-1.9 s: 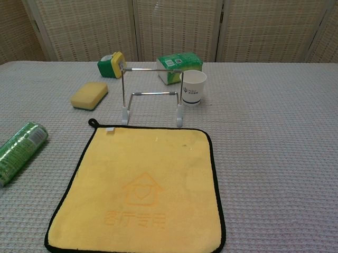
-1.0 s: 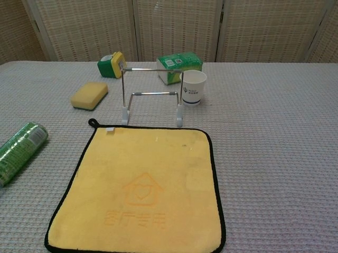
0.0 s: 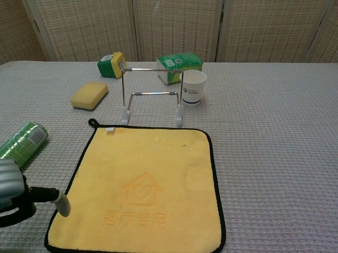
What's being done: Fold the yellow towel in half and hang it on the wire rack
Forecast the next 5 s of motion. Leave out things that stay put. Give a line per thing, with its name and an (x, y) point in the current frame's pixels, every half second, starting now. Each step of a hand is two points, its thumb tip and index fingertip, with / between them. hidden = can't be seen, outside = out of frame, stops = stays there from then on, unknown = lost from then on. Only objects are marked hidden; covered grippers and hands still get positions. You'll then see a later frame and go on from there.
yellow towel with dark backing: (142, 191) (142, 191) (142, 191) (142, 190) (142, 190) (142, 190) (142, 190) (142, 189) (142, 179) (143, 165) (143, 159)
left hand: (23, 252)/(66, 214) (41, 252)/(77, 224) (49, 250)/(74, 223) (58, 237)/(71, 223) (63, 231)/(71, 221) (63, 231)/(71, 222) (62, 232)/(70, 224) (61, 231)/(68, 222) (63, 211)/(68, 202) (74, 173)/(77, 164) (84, 157)/(85, 148)
right hand: outside outside outside (337, 155)/(337, 108) (310, 176)/(284, 130) (267, 218)/(234, 183) (233, 250)/(210, 227) (217, 247)/(202, 231) (207, 221)/(201, 211) (202, 184)/(198, 176) (197, 161)/(194, 153)

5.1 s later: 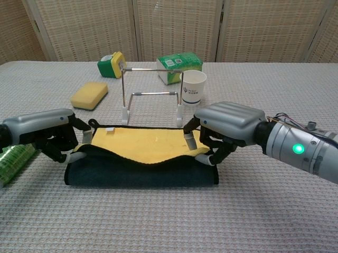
yellow towel with dark backing: (143, 158) (144, 154) (144, 152) (145, 151) (145, 150) (146, 149) (146, 149) (146, 149) (146, 149) (146, 149) (143, 147)
left hand: (86, 154)/(86, 145) (91, 143)/(91, 134) (91, 135)/(95, 123) (86, 131)/(99, 107) (73, 124)/(87, 91) (68, 125)/(82, 92) (62, 121)/(77, 86) (56, 122)/(71, 87) (55, 124)/(69, 90) stops
right hand: (196, 157)/(193, 149) (194, 147)/(192, 139) (194, 141)/(192, 133) (192, 137)/(190, 129) (191, 133)/(189, 126) (191, 131)/(178, 114) (204, 136)/(189, 116) (219, 149)/(203, 132) (216, 152)/(199, 138) (210, 149)/(196, 138) (202, 138)/(191, 129)

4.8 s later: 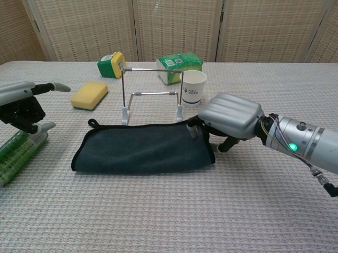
yellow towel with dark backing: (145, 148) (139, 145) (154, 102) (163, 66) (153, 59) (148, 64) (147, 65) (146, 75) (146, 87) (147, 92) (147, 92)
left hand: (55, 124)/(70, 90) (51, 120)/(66, 85) (39, 115)/(54, 78) (28, 112)/(44, 72) (19, 115)/(36, 75) (11, 120)/(27, 80) (5, 124)/(22, 85) (2, 127)/(18, 87) (0, 126)/(14, 86) outside outside
right hand: (206, 146)/(195, 137) (196, 126)/(186, 118) (192, 57)/(182, 52) (186, 1)/(175, 0) (168, 2)/(157, 0) (151, 7)/(141, 0) (148, 8)/(139, 0) (150, 16)/(135, 0) (154, 22)/(138, 0) (190, 31)/(174, 0) (277, 56)/(258, 13)

